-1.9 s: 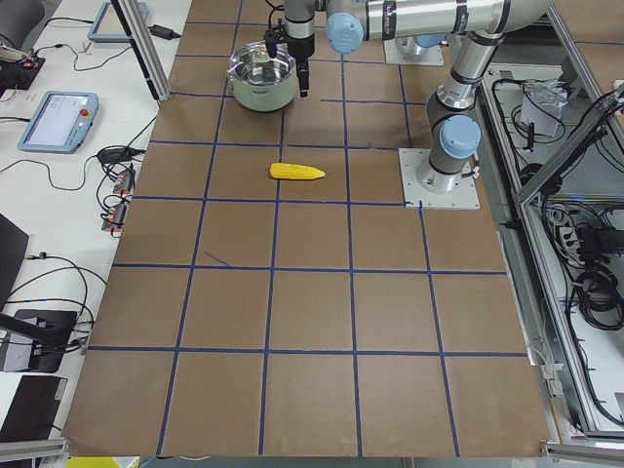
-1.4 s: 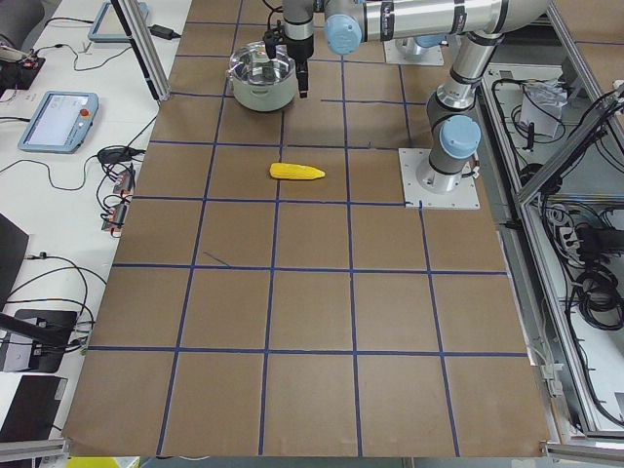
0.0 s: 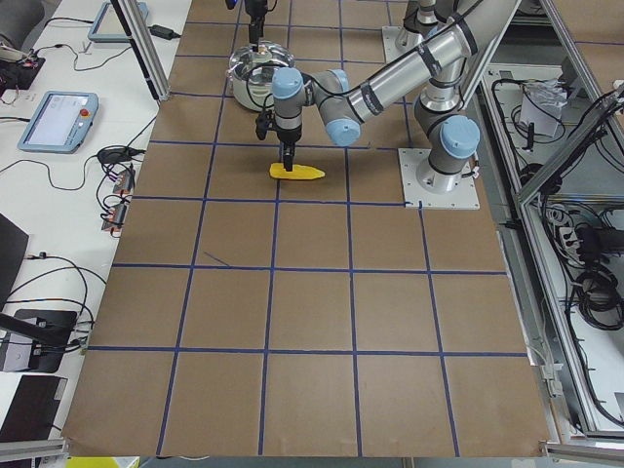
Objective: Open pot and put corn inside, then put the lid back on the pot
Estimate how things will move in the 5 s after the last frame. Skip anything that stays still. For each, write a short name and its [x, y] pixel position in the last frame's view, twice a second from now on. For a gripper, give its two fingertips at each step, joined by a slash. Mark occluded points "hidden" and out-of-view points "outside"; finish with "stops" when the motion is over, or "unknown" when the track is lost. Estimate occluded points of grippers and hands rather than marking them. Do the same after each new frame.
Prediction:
yellow corn cob: [296, 172] [296, 172] [296, 172] [296, 171] [295, 166] [291, 136] [288, 106] [275, 71] [268, 65] [262, 63] [258, 62]
glass pot lid: [261, 63] [261, 63] [261, 63] [261, 62] [260, 56] [255, 36] [250, 16] hidden hidden hidden hidden
left gripper: [254, 51]/[255, 41] [256, 54]/[256, 46] [257, 56]/[257, 50] [257, 58]/[257, 53] [257, 51]/[257, 46] [251, 31]/[251, 26] [246, 11]/[246, 6] outside outside outside outside
right gripper: [289, 171]/[289, 160] [286, 173]/[287, 163] [284, 176]/[285, 166] [283, 177]/[284, 167] [281, 169]/[282, 161] [277, 139]/[278, 131] [273, 108]/[274, 102] [261, 73]/[262, 66] [254, 66]/[255, 60] [248, 64]/[249, 58] [244, 63]/[245, 57]

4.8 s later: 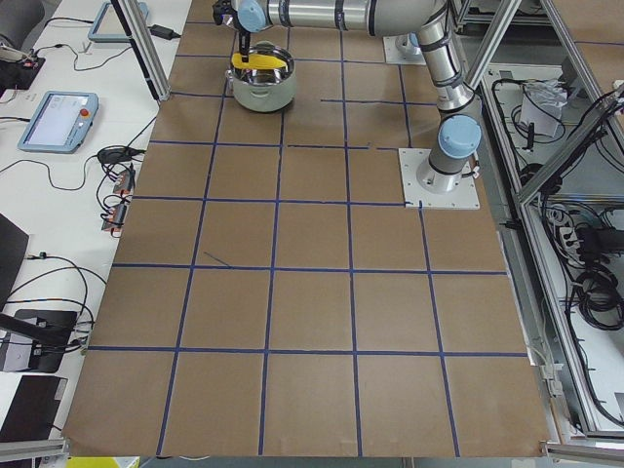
yellow corn cob: [258, 61] [257, 62] [256, 63] [260, 71] [262, 76] stops
glass pot lid: hidden hidden hidden hidden hidden hidden [255, 46] [257, 52] [259, 59] stops
left gripper: outside outside outside outside outside outside [252, 41]/[252, 36] [253, 47]/[253, 42] [254, 53]/[254, 48] stops
right gripper: [245, 62]/[246, 57] [243, 63]/[244, 57] [242, 65]/[243, 58] [241, 70]/[242, 61] [246, 76]/[247, 66] [259, 82]/[260, 71] [272, 88]/[272, 77] [280, 89]/[280, 78] [287, 90]/[287, 79] stops

